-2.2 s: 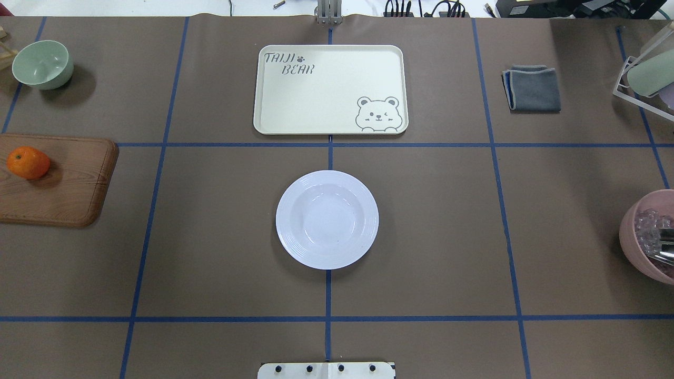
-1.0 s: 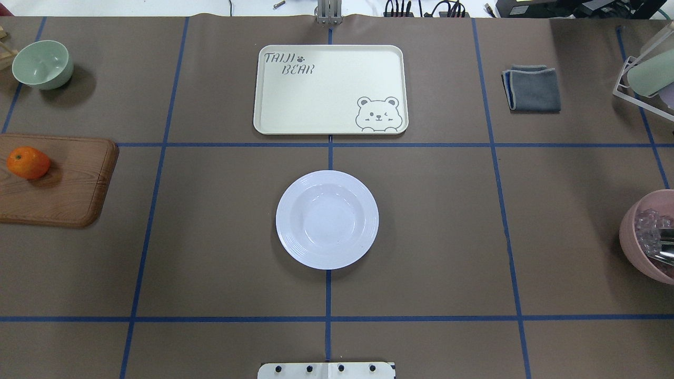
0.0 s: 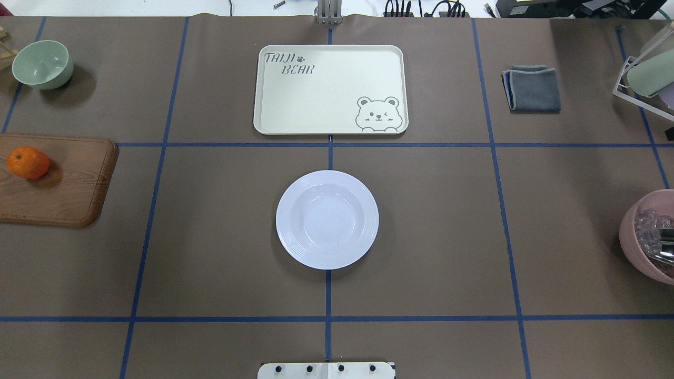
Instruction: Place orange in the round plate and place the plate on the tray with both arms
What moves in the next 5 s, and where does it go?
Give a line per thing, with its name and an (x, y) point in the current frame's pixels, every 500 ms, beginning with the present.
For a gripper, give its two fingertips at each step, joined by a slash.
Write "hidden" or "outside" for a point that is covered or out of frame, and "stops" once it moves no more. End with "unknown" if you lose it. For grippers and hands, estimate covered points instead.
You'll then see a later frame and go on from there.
orange: (28, 162) (28, 162) (28, 162) (28, 162) (28, 162) (28, 162) (28, 162) (40, 159) (88, 134) (158, 146) (234, 173)
robot's left gripper: outside outside outside/(20, 140) outside/(33, 149) outside/(39, 154) (6, 153)/(45, 156) (7, 156)/(46, 159) (21, 155)/(51, 156) (64, 129)/(95, 125) (174, 138)/(205, 129) (255, 154)/(287, 145)
robot's right gripper: (669, 137)/outside (668, 139)/outside (668, 139)/outside (668, 140)/outside (667, 141)/outside (666, 141)/outside (666, 141)/outside (666, 140)/outside (664, 137)/outside (657, 138)/outside (642, 139)/outside

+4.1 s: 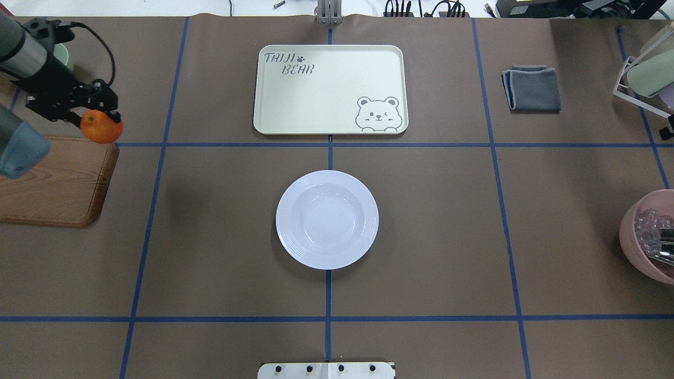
orange: (101, 126) (177, 153) (253, 180) (317, 206) (330, 214) (332, 217) (332, 219) (329, 213) stops
robot's left gripper: (87, 125)/(118, 119) (200, 144)/(230, 134) (268, 163)/(300, 155) (299, 204)/(331, 197) (314, 212)/(344, 205) (315, 214)/(344, 207) (314, 216)/(345, 208) (308, 210)/(347, 201) (229, 164)/(273, 156) (149, 128)/(195, 126) (102, 106)/(149, 105)
robot's right gripper: (663, 137)/outside (653, 138)/outside (640, 140)/outside (636, 142)/outside (636, 142)/outside (635, 142)/outside (635, 142)/(673, 139) (631, 140)/(670, 136) (558, 137)/(596, 138) (445, 153)/(482, 164) (391, 168)/(421, 190)

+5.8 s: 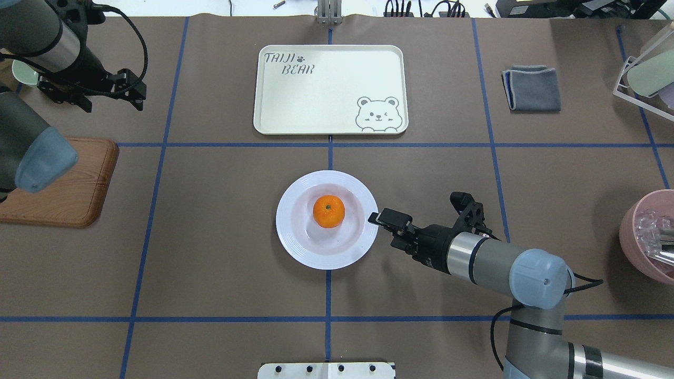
orange: (329, 212) (329, 212) (329, 212) (329, 212) (328, 211) (322, 205) (319, 203) (312, 197) (307, 186) (315, 146) (327, 97)
white round plate: (327, 219) (327, 219) (327, 219) (327, 219) (327, 218) (321, 215) (320, 212) (319, 205) (320, 193) (327, 154) (336, 105)
robot's right gripper: (369, 218)/(390, 240) (368, 224)/(388, 245) (358, 219)/(376, 240) (359, 219)/(377, 239) (358, 221)/(371, 235) (362, 227)/(364, 229) (357, 222)/(358, 223) (357, 211)/(358, 213) (361, 196)/(361, 198) (367, 156)/(368, 157) (372, 114)/(372, 116)

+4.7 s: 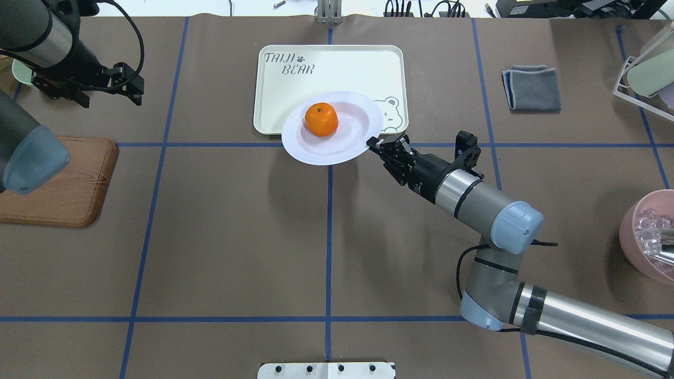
orange: (321, 120) (330, 85) stops
white round plate: (332, 127) (338, 93) (331, 87) (331, 87) (332, 91) stops
robot's left gripper: (89, 102)/(138, 101) (83, 104)/(133, 102) (81, 104)/(131, 102) (79, 103)/(128, 101) (76, 101)/(126, 99) (73, 99)/(124, 97) (73, 99)/(124, 97) (70, 96)/(120, 95) (51, 83)/(101, 89) (5, 71)/(55, 85) outside/(15, 81)
robot's right gripper: (368, 140)/(368, 141) (371, 107)/(371, 108) (356, 101)/(356, 102) (354, 102)/(354, 103) (354, 103)/(354, 105) (350, 93)/(359, 120) (350, 105)/(363, 135) (355, 137)/(383, 158) (394, 137)/(431, 145) (474, 129)/(512, 127) (568, 133)/(605, 124)

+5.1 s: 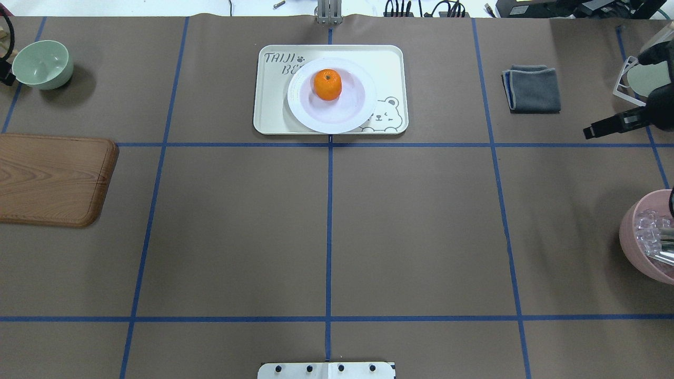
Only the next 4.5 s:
robot's left gripper: outside/(9, 80) outside outside outside outside outside stops
robot's right gripper: (585, 134)/(621, 125) (647, 137)/outside (654, 143)/outside (648, 154)/outside (658, 140)/outside (673, 141)/outside outside stops

